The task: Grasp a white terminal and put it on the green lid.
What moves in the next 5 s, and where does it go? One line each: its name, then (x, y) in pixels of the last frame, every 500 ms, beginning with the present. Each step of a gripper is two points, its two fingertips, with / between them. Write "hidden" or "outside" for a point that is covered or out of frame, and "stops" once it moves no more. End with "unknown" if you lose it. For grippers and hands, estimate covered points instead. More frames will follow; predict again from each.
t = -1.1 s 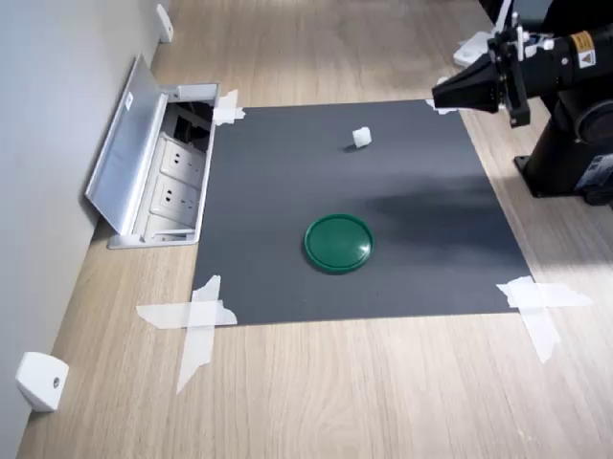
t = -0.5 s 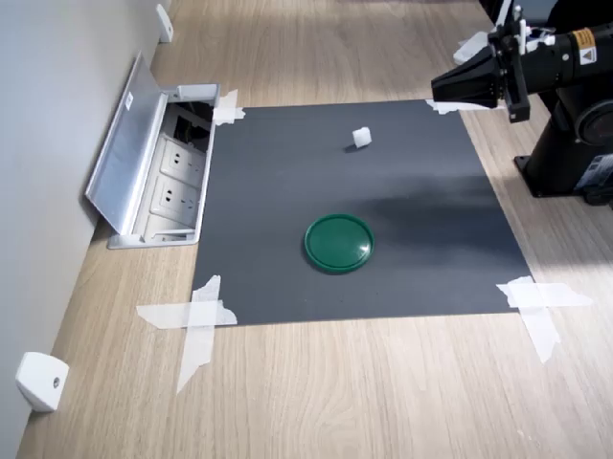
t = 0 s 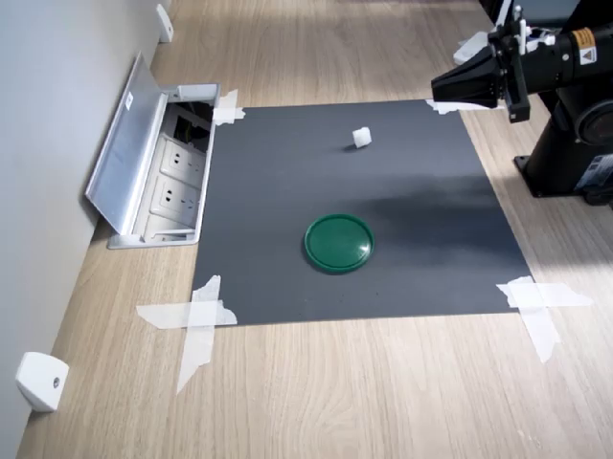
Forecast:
white terminal: (362, 137) (362, 137) (362, 137) (362, 137) (362, 137) (362, 137) (362, 137) (362, 137) (362, 137) (362, 139) (358, 162)
black robot gripper: (432, 85)/(434, 97) (431, 77)/(433, 88) (431, 68)/(432, 80) (428, 73)/(431, 83) (421, 97)/(428, 102) (402, 88)/(412, 104) (383, 80)/(395, 107) (363, 103)/(377, 129) (355, 125)/(369, 146) (356, 135)/(366, 149) (354, 161)/(362, 169)

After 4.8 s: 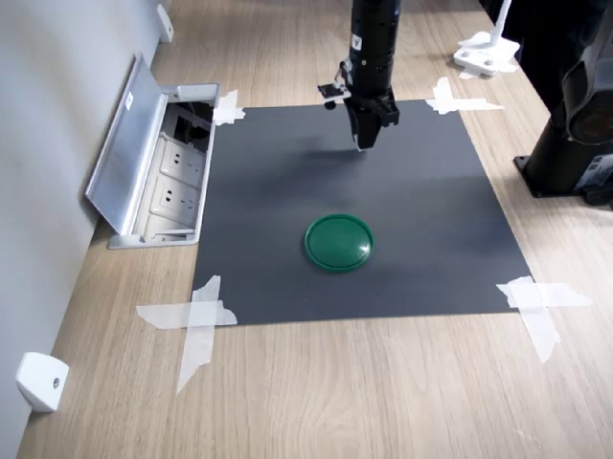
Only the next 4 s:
white terminal: (363, 142) (351, 193) (342, 221) (334, 228) stops
black robot gripper: (359, 141)/(366, 148) (345, 192)/(356, 201) (335, 218)/(350, 228) (325, 219)/(354, 237) (305, 147)/(326, 164) (352, 78)/(358, 90) (402, 66)/(407, 78) (422, 74)/(425, 86) (438, 80)/(440, 92)

